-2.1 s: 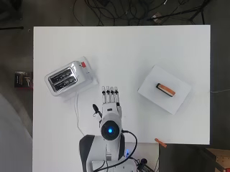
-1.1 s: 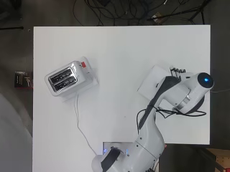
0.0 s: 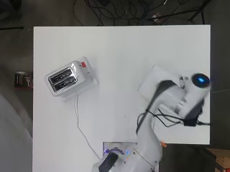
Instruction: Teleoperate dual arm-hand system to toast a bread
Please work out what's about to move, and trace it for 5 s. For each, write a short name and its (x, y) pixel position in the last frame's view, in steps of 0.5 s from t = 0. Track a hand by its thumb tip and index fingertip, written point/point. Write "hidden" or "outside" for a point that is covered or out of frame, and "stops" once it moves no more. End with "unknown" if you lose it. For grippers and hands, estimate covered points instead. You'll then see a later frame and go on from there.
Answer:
slice of bread: hidden (166, 90) (166, 90) (144, 88) (107, 84) (79, 80) (69, 75) (59, 75) (54, 78) hidden (55, 78)
white five-fingered robot hand: (167, 95)/(171, 87) (169, 97)/(176, 89) (168, 96)/(174, 88) (146, 92)/(148, 85) (110, 89)/(109, 80) (83, 85)/(79, 76) (71, 80)/(68, 71) (62, 80)/(58, 71) (58, 81)/(55, 72) stops

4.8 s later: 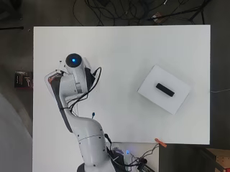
slice of bread: (56, 77) (54, 78) (52, 79) (53, 78) hidden hidden (51, 76) hidden hidden hidden (57, 75)
white five-fingered robot hand: (60, 81)/(57, 72) (58, 81)/(54, 73) (56, 82)/(52, 73) (56, 81)/(52, 72) (56, 79)/(53, 71) (56, 78)/(53, 70) (55, 79)/(49, 69) (56, 79)/(44, 61) (59, 80)/(54, 71) (61, 78)/(57, 72) (61, 78)/(57, 69)

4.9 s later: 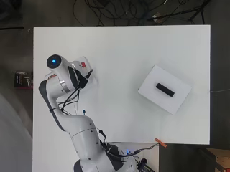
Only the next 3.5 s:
slice of bread: (57, 75) hidden (61, 75) (62, 75) (62, 75) stops
white five-fingered robot hand: (61, 78)/(57, 71) (60, 78)/(55, 62) (66, 73)/(70, 54) (77, 69)/(80, 50) (86, 68)/(86, 50) (83, 67)/(86, 46) (89, 70)/(86, 62) (91, 64)/(86, 63)

